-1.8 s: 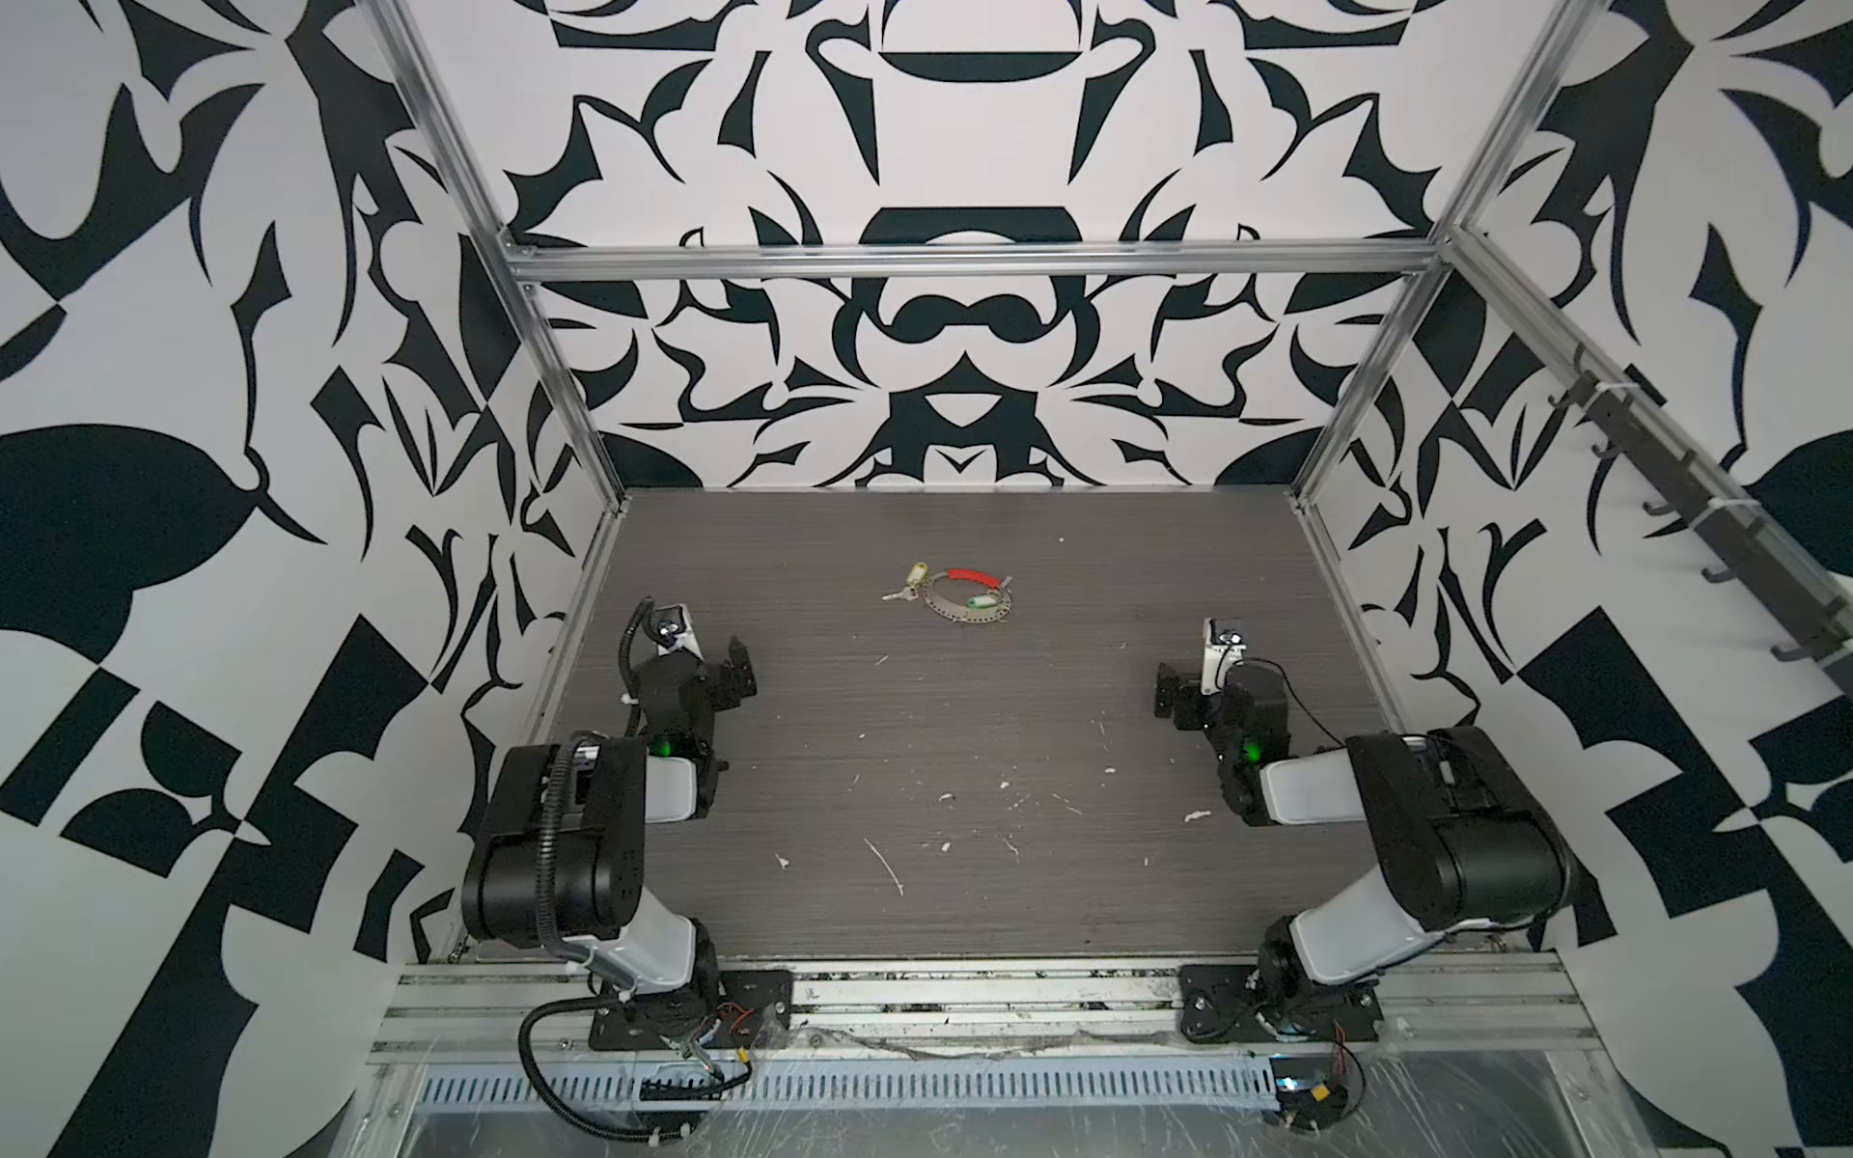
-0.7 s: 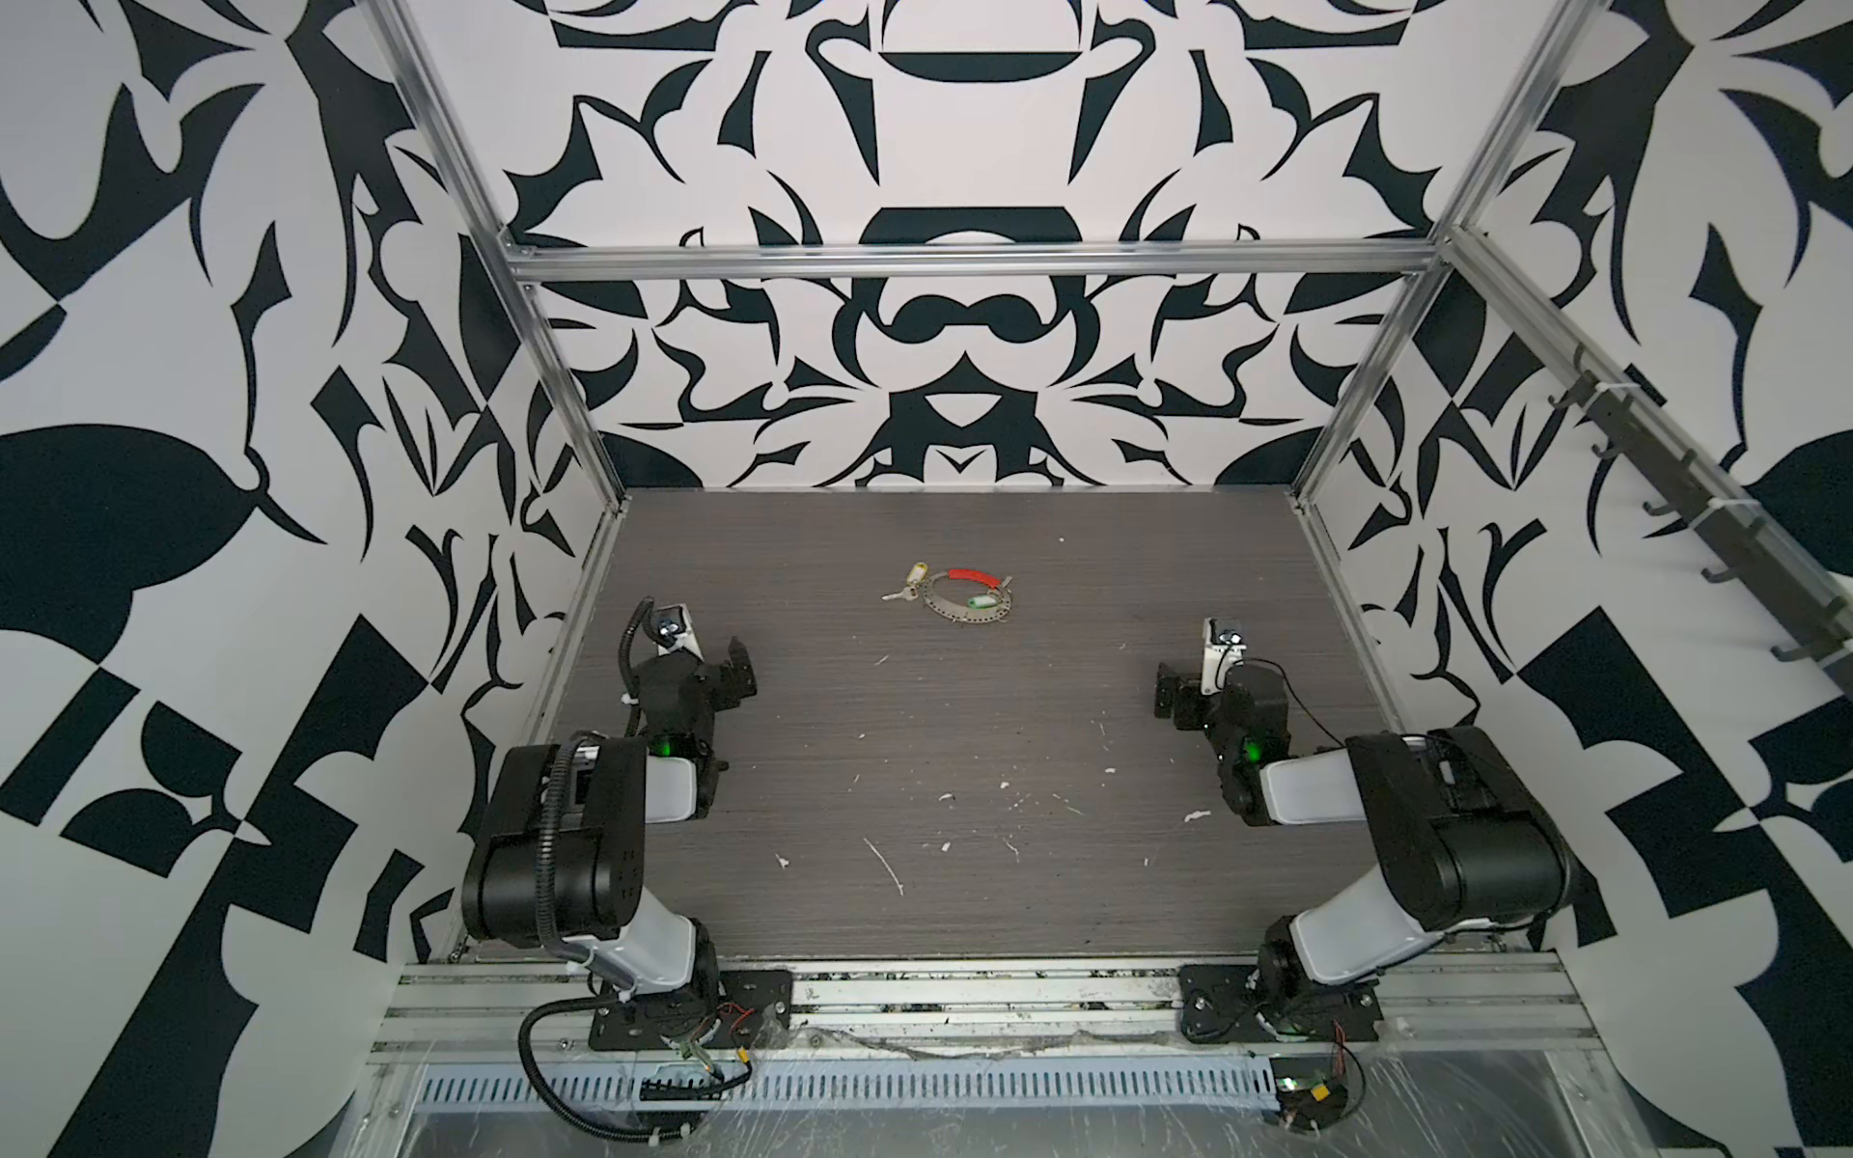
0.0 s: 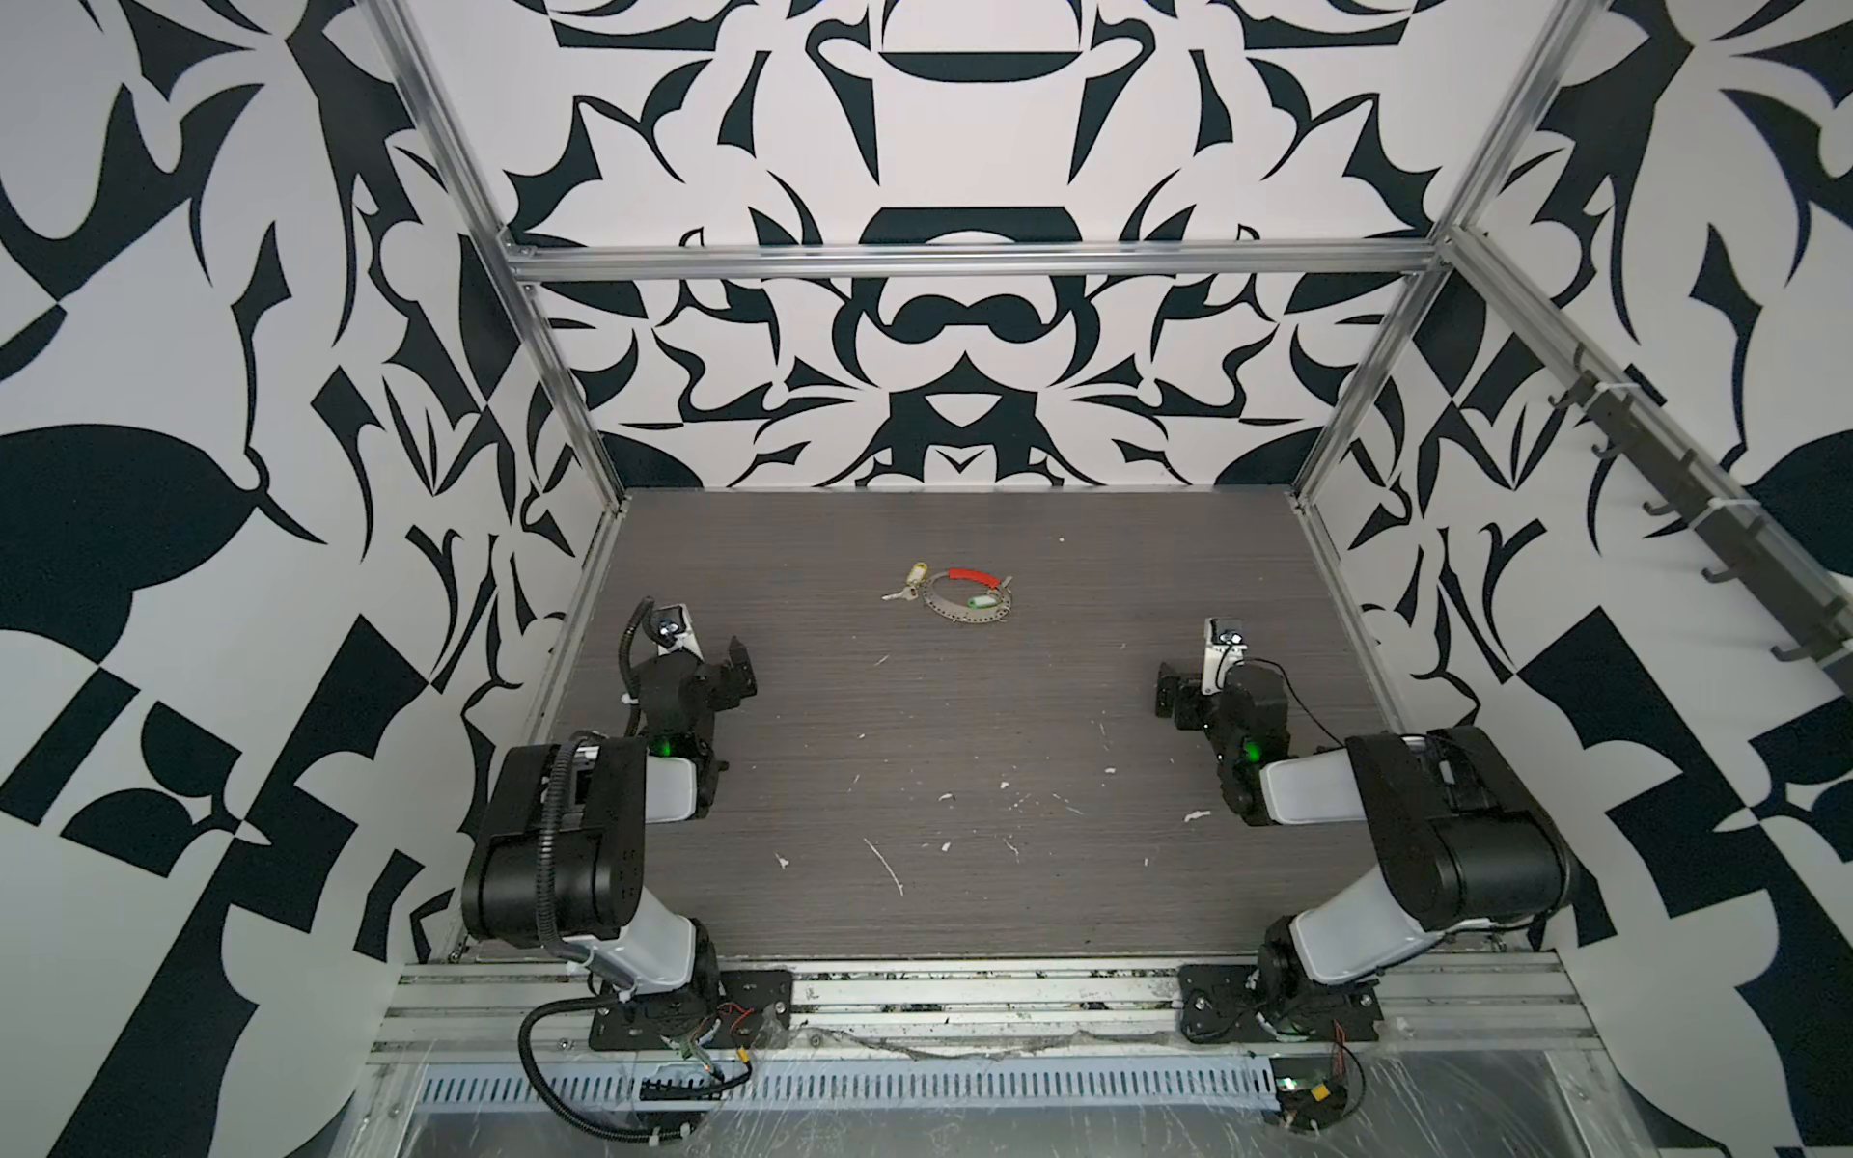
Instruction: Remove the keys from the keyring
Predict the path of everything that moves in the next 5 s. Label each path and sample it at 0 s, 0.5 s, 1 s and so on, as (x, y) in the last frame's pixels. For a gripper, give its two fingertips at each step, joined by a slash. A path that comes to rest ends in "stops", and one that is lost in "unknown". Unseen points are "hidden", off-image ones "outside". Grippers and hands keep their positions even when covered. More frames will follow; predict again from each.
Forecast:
metal keyring with red grip and tagged keys: (958, 593) (958, 593) (958, 593) (958, 593) (958, 593) (958, 593) (958, 593) (956, 622) (947, 634) stops
robot's left gripper: (660, 655)/(731, 640) (665, 608)/(736, 595) (625, 632)/(677, 587) (647, 630)/(665, 572) (777, 635)/(806, 600) (807, 673)/(843, 642) (813, 684)/(849, 654) stops
robot's right gripper: (1165, 667)/(1235, 667) (1188, 645)/(1263, 653) (1222, 595)/(1286, 638) (1148, 624)/(1193, 652) (1029, 632)/(1062, 636) (991, 600)/(1021, 604) (989, 598)/(1018, 602) (1005, 618)/(1013, 619) (985, 690)/(985, 690) (985, 700)/(1004, 697) (970, 645)/(993, 646)

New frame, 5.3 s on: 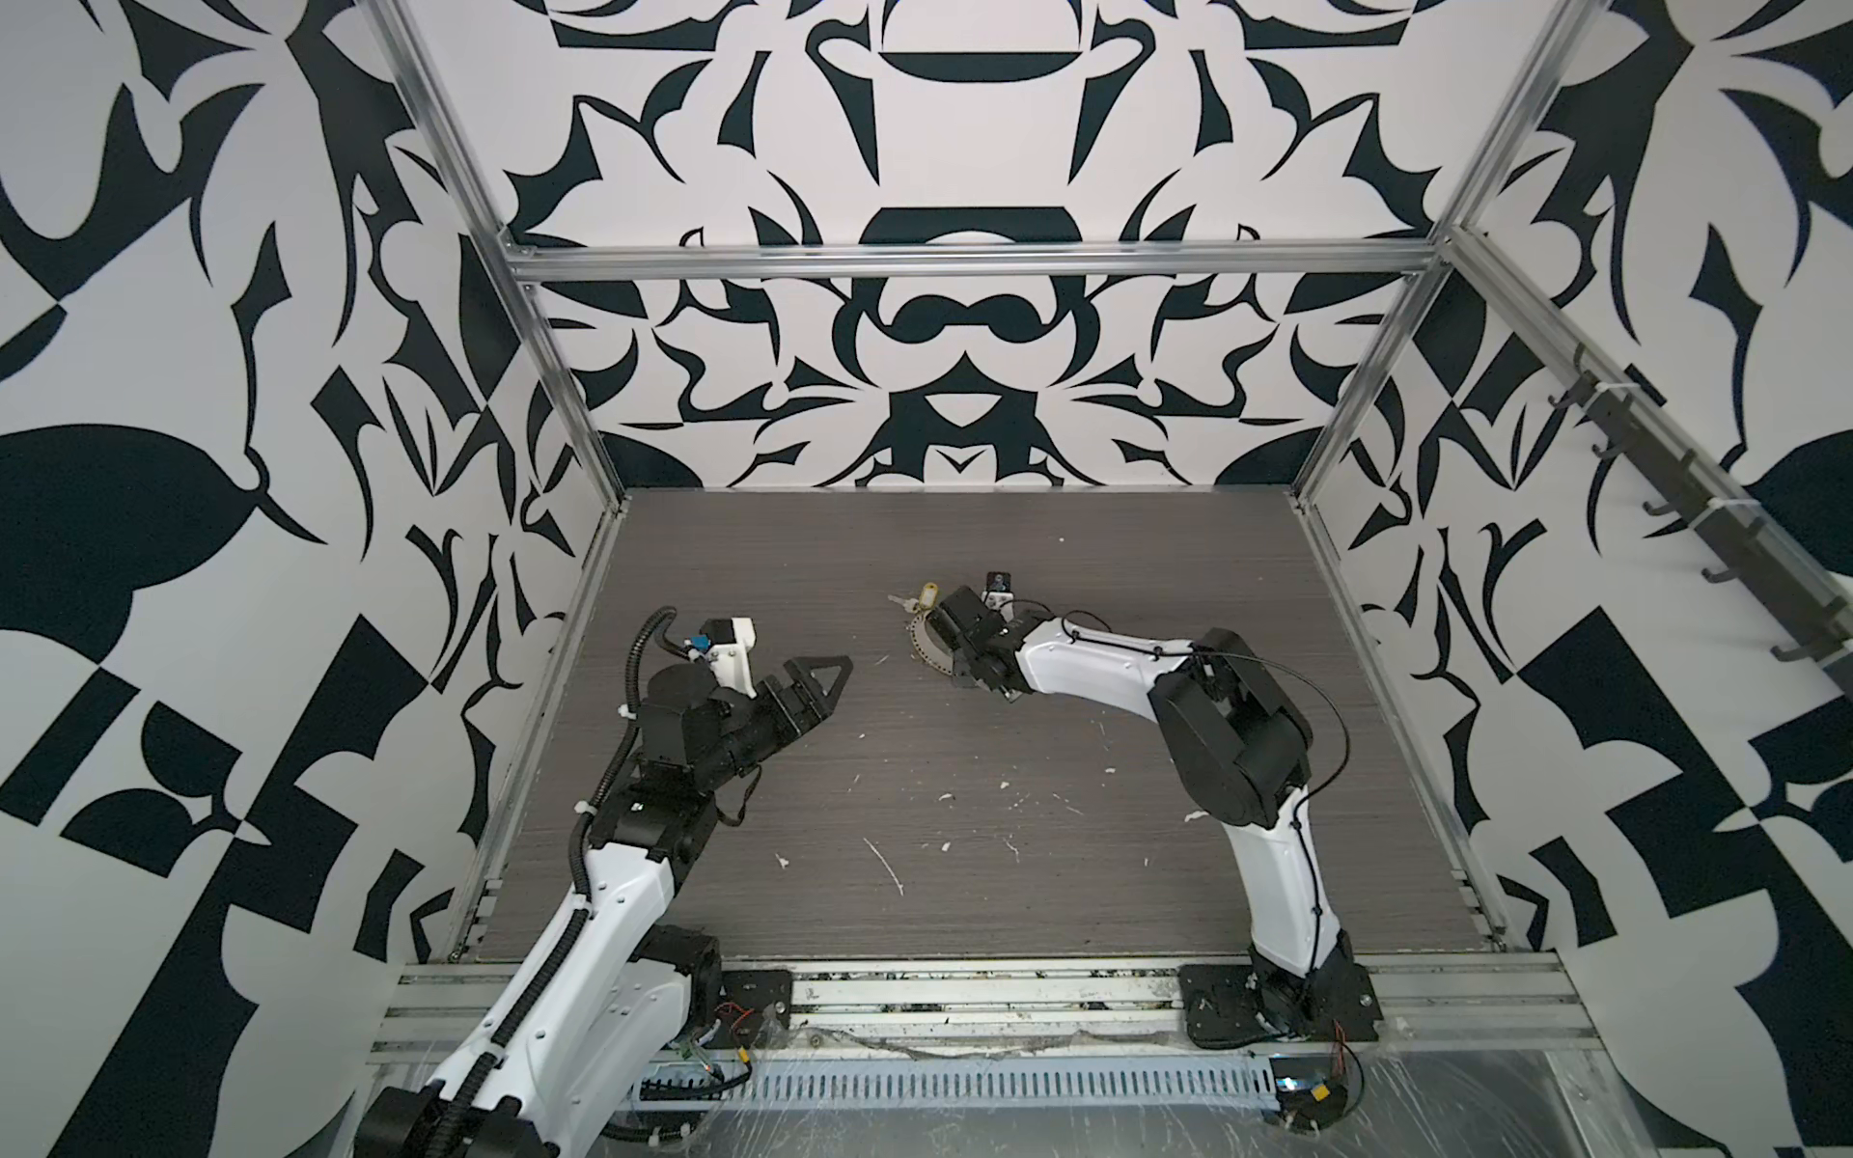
robot's left gripper: (813, 690)/(849, 663) (813, 695)/(849, 668) (813, 695)/(849, 668) (812, 694)/(848, 667) (804, 700)/(841, 673) (857, 646)/(887, 632) (879, 629)/(904, 621) (899, 607)/(915, 603) (912, 607)/(915, 606) (916, 587)/(917, 587) (973, 611)/(973, 611)
robot's right gripper: (980, 660)/(1002, 662) (983, 651)/(1000, 653) (989, 642)/(990, 642) (978, 626)/(995, 626) (990, 627)/(1012, 627) (990, 650)/(1016, 649) (1013, 678)/(1035, 676) (1026, 682)/(1048, 680) (1034, 688)/(1056, 686) (1047, 679)/(1070, 677) (1048, 674)/(1072, 666)

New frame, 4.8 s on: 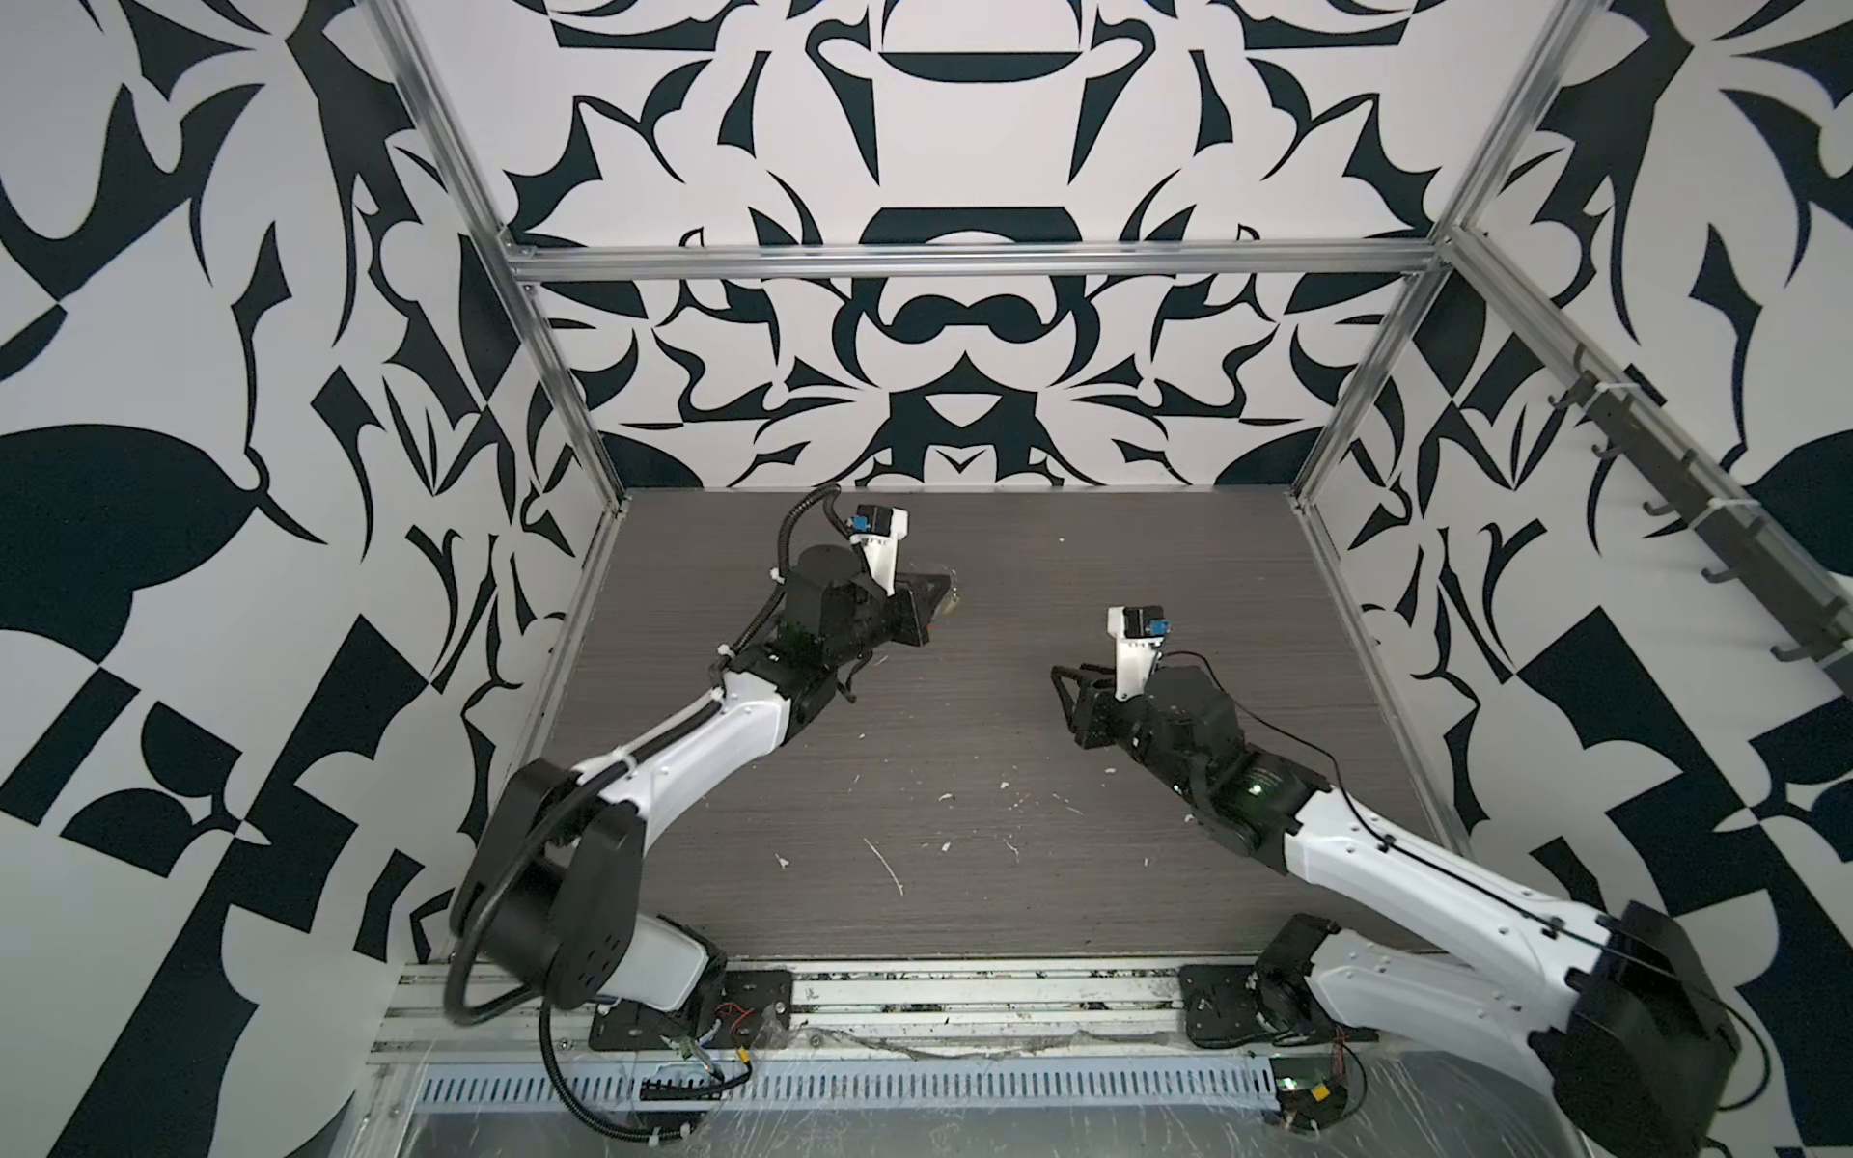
metal keyring with red grip and tagged keys: (932, 605) (1002, 732) (1010, 799) (982, 753) (982, 761) (973, 825) (982, 796) (984, 816) (994, 851) (983, 844) (977, 814)
robot's left gripper: (947, 580)/(948, 580) (978, 658)/(979, 659) (981, 714)/(981, 714) (979, 727)/(980, 727) (978, 732)/(978, 733) (977, 733)/(977, 734) (965, 724)/(975, 751) (962, 748)/(968, 763) (976, 766)/(980, 779) (983, 776)/(984, 777) (969, 748)/(969, 748)
robot's right gripper: (1054, 672)/(1079, 669) (1037, 697)/(1054, 682) (1024, 716)/(1030, 702) (995, 751)/(996, 738) (994, 746)/(995, 734) (987, 741)/(987, 741) (992, 743)/(992, 743) (990, 785)/(990, 785) (1000, 782)/(1000, 781) (997, 771)/(997, 771) (999, 757)/(1004, 734)

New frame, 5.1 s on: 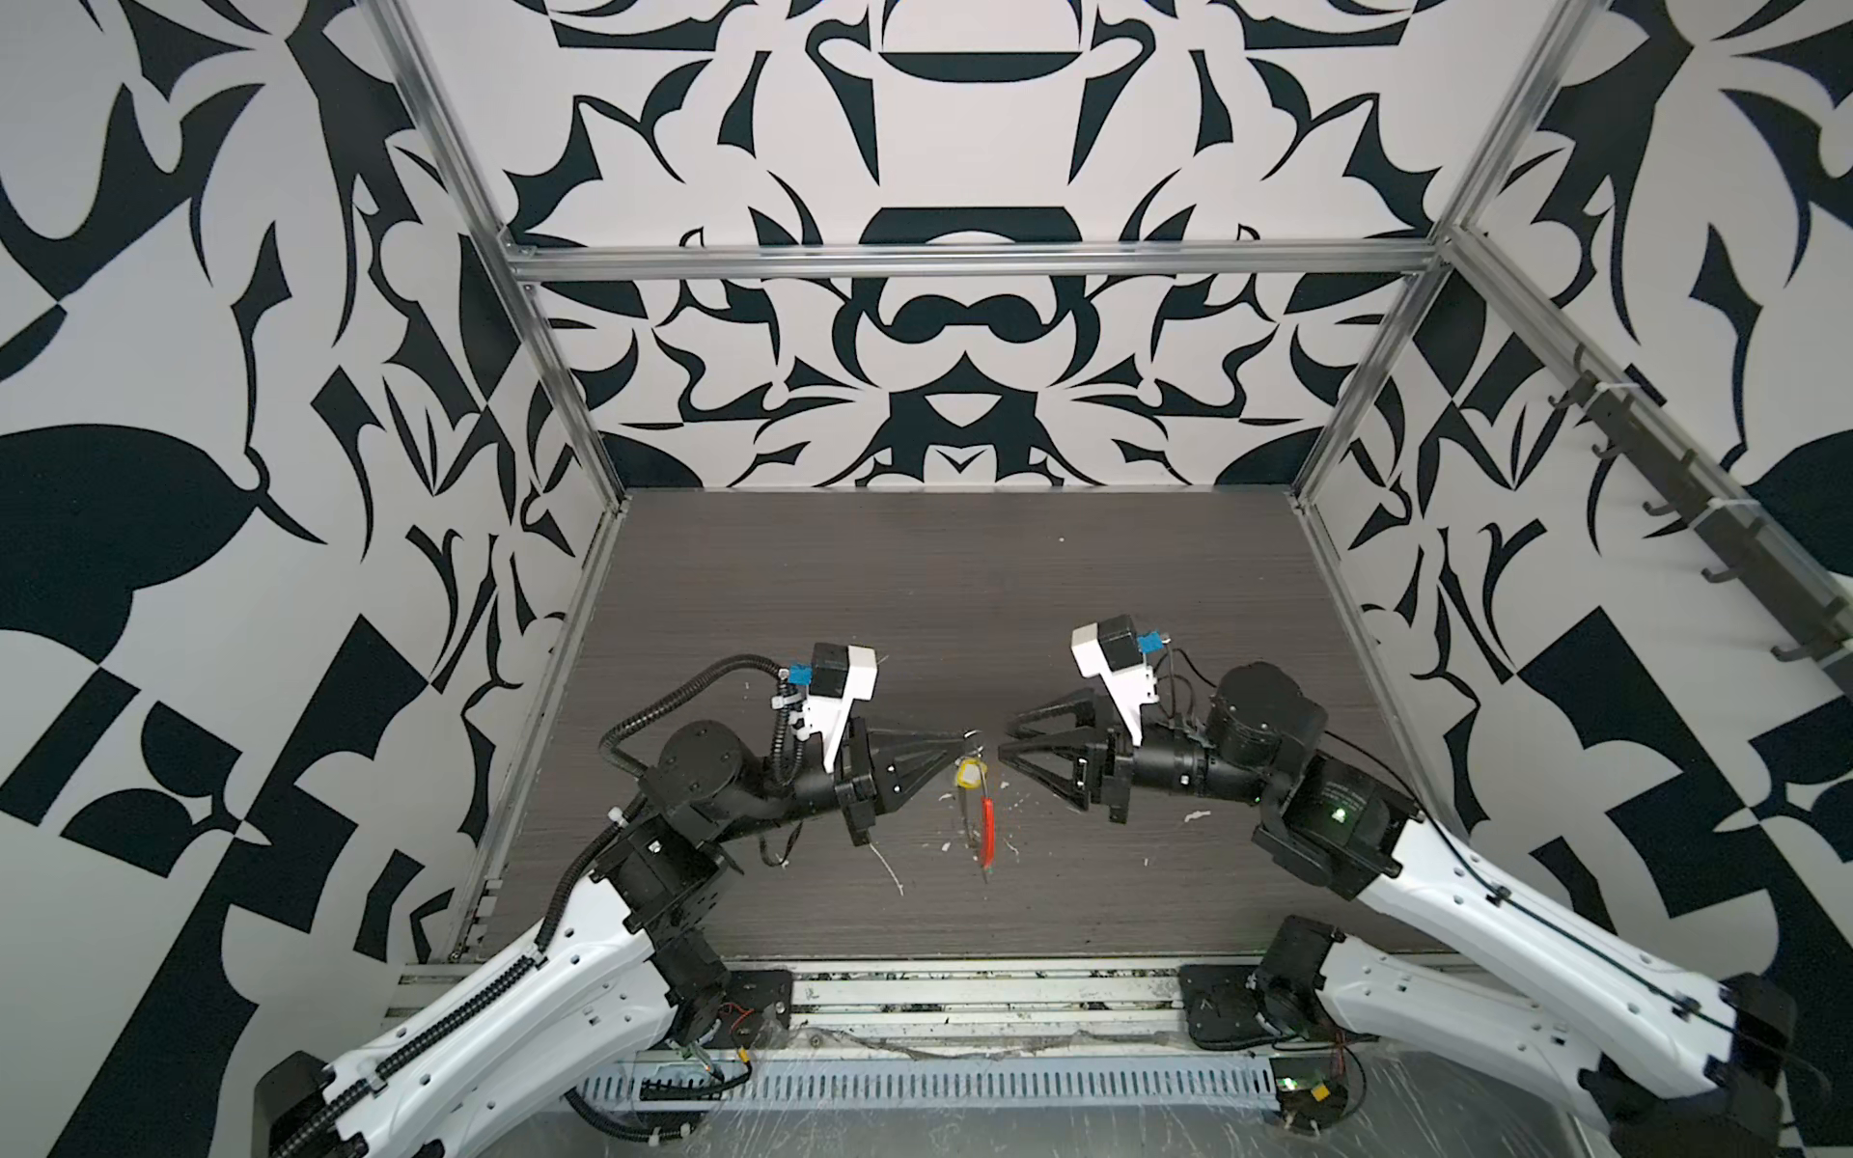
metal keyring with red grip and tagged keys: (976, 808) (978, 785) (981, 763) (964, 776) (964, 787) (999, 779) (985, 827) (997, 826) (1002, 830) (1001, 822) (982, 802)
robot's left gripper: (964, 743)/(964, 743) (959, 724)/(960, 725) (953, 719)/(953, 719) (953, 717)/(953, 718) (951, 715)/(956, 727) (946, 725)/(960, 752) (973, 742)/(984, 767) (987, 760)/(994, 778) (997, 769)/(999, 776) (999, 768)/(1000, 769) (982, 735)/(982, 736)
robot's right gripper: (1001, 748)/(1005, 724) (985, 707)/(985, 693) (976, 713)/(976, 697) (968, 721)/(967, 715) (976, 727)/(976, 727) (1009, 732)/(1009, 732) (1017, 778)/(1017, 777) (1013, 781)/(1013, 781) (1009, 784)/(1009, 784) (1006, 776)/(1007, 771) (1004, 733)/(1010, 716)

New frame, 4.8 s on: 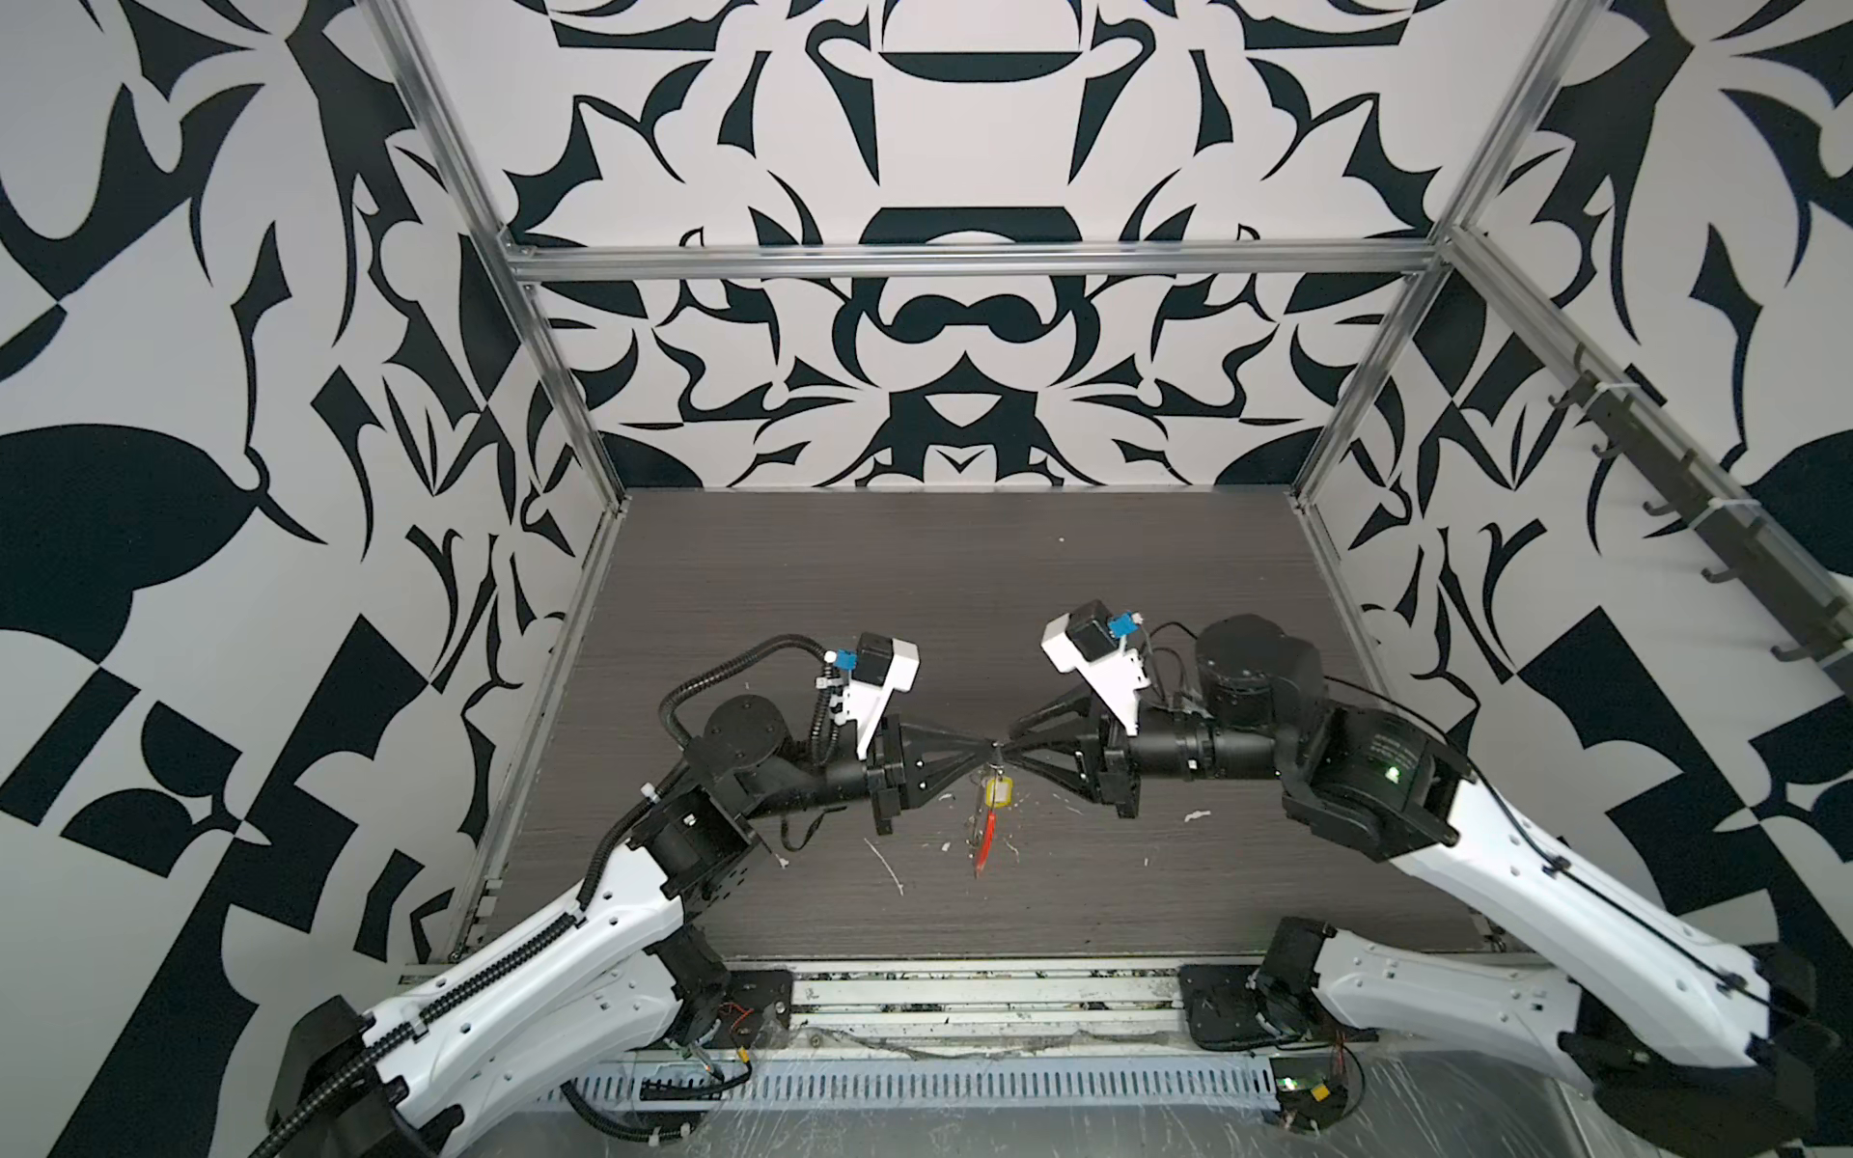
metal keyring with red grip and tagged keys: (987, 811) (973, 784) (958, 768) (954, 759) (958, 760) (967, 770) (1001, 811) stops
robot's left gripper: (990, 747)/(990, 747) (969, 719)/(970, 720) (958, 706)/(958, 707) (948, 698)/(948, 699) (949, 706)/(950, 707) (933, 718)/(942, 741) (966, 747)/(975, 768) (983, 766)/(989, 782) (990, 768)/(993, 777) (990, 767)/(990, 768) (977, 743)/(982, 750)
robot's right gripper: (1004, 750)/(1010, 731) (993, 716)/(998, 703) (978, 707)/(980, 698) (964, 716)/(965, 711) (970, 721)/(970, 721) (983, 729)/(983, 729) (1005, 792)/(1005, 791) (1015, 789)/(1015, 788) (1010, 779)/(1010, 779) (1011, 773)/(1011, 773) (1003, 764)/(1003, 763)

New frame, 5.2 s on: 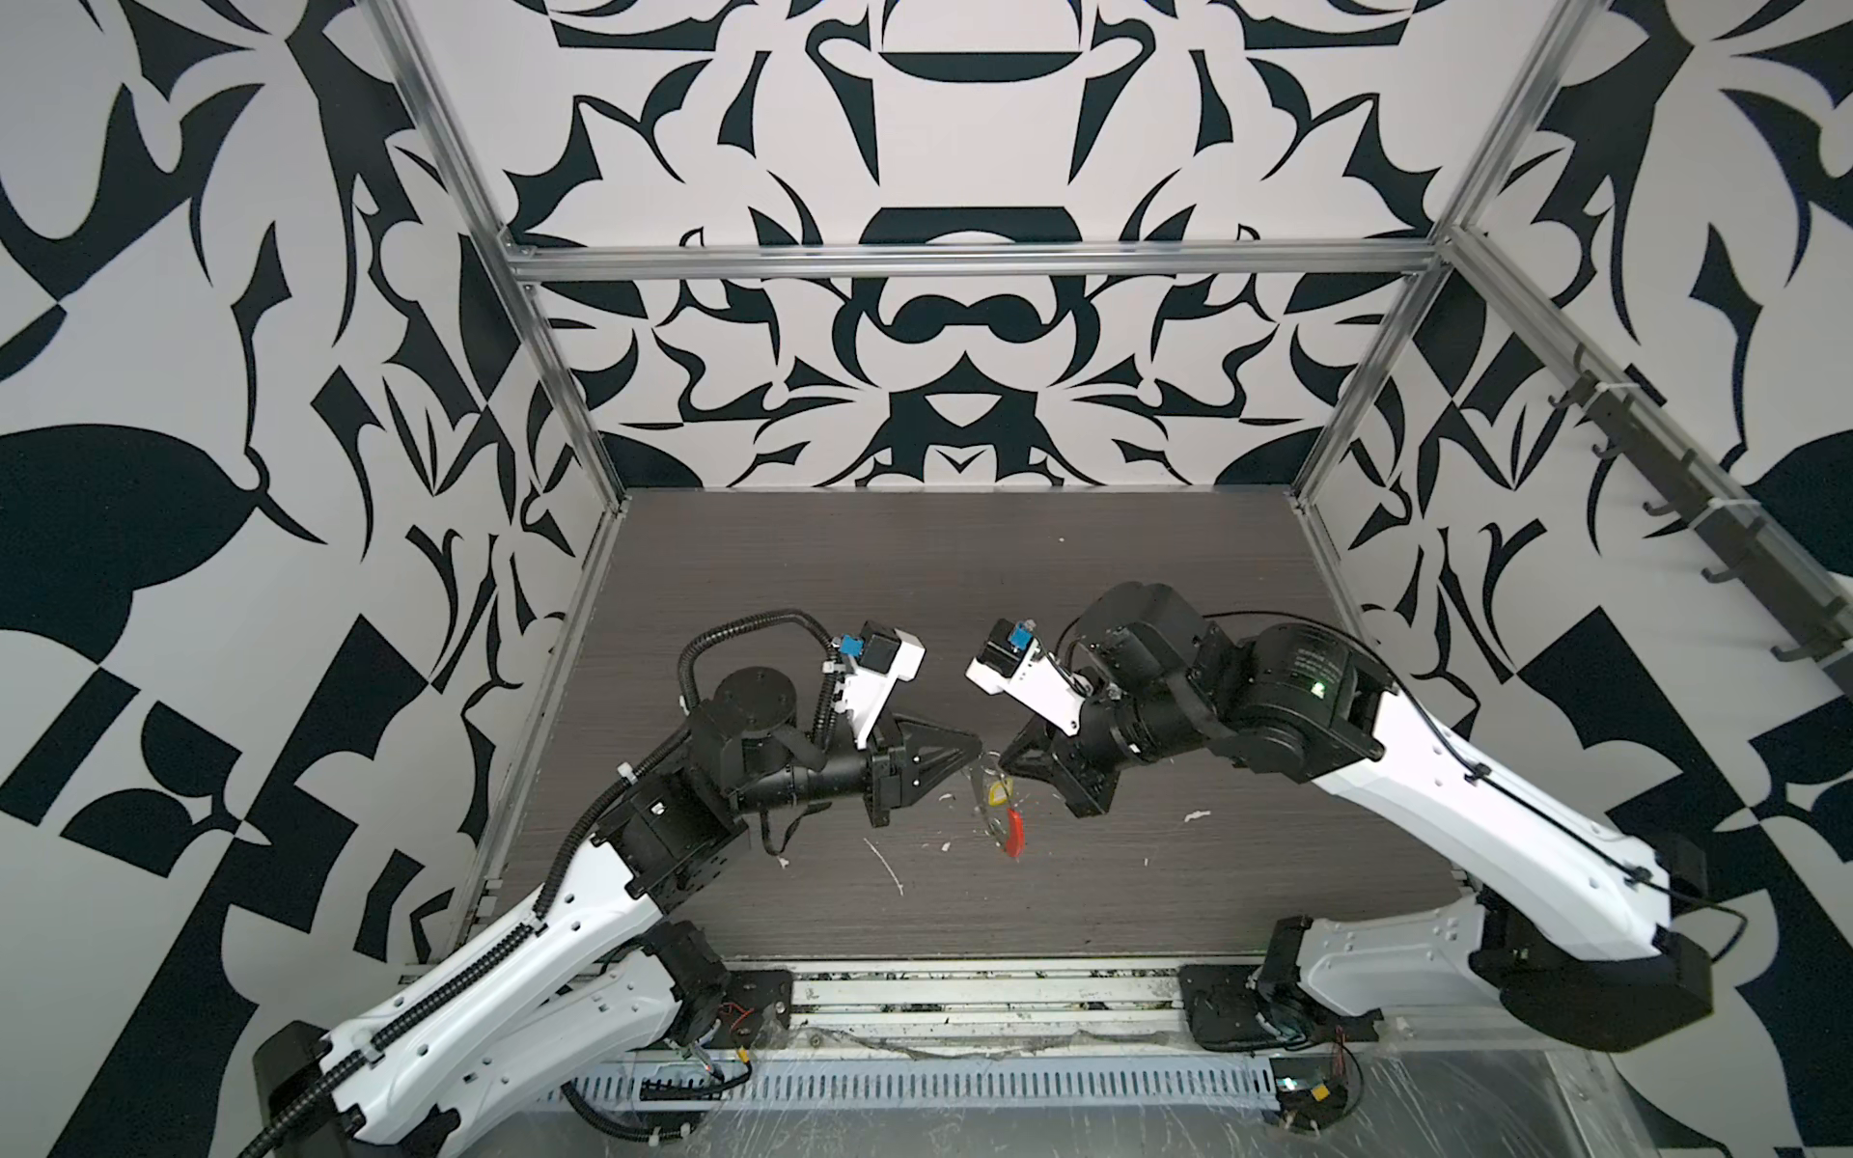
metal keyring with red grip and tagged keys: (996, 808) (998, 812) (1001, 805) (997, 794) (989, 788) (985, 777) (982, 770) (987, 767) (982, 761) (973, 750) (973, 744)
robot's left gripper: (975, 741)/(979, 748) (982, 760)/(986, 768) (987, 768)/(988, 769) (975, 751)/(975, 751) (966, 744)/(966, 744) (961, 734)/(962, 734) (956, 728)/(957, 729) (952, 722)/(953, 722) (947, 714)/(947, 714) stops

